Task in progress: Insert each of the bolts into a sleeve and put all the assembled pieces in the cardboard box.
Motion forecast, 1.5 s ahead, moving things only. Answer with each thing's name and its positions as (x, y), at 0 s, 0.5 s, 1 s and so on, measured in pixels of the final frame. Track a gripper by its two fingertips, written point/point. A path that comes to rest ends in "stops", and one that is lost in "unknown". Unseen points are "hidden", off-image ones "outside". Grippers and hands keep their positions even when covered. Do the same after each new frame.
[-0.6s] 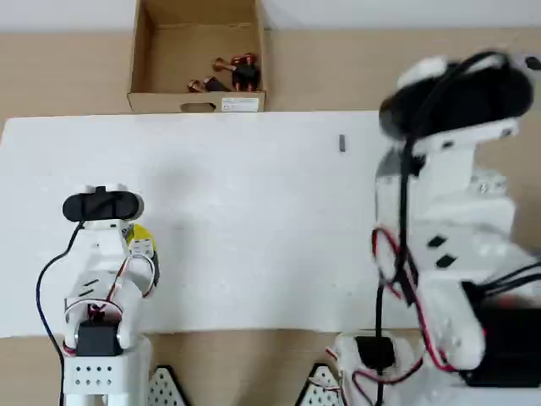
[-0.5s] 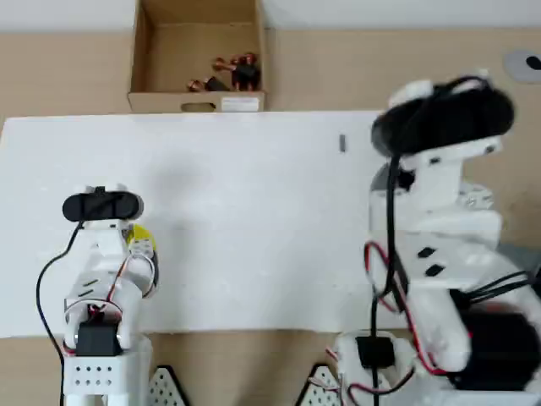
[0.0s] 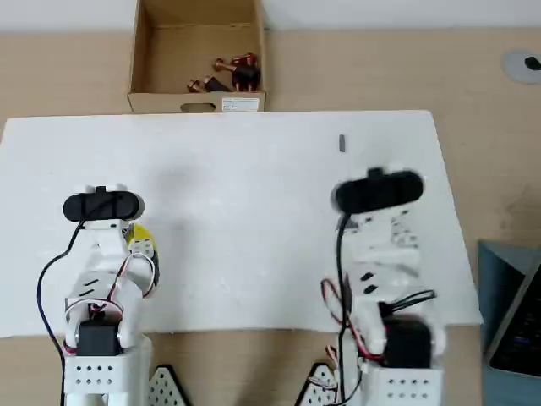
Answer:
right gripper: (356, 195)/(346, 197) (341, 212)/(332, 214) stops

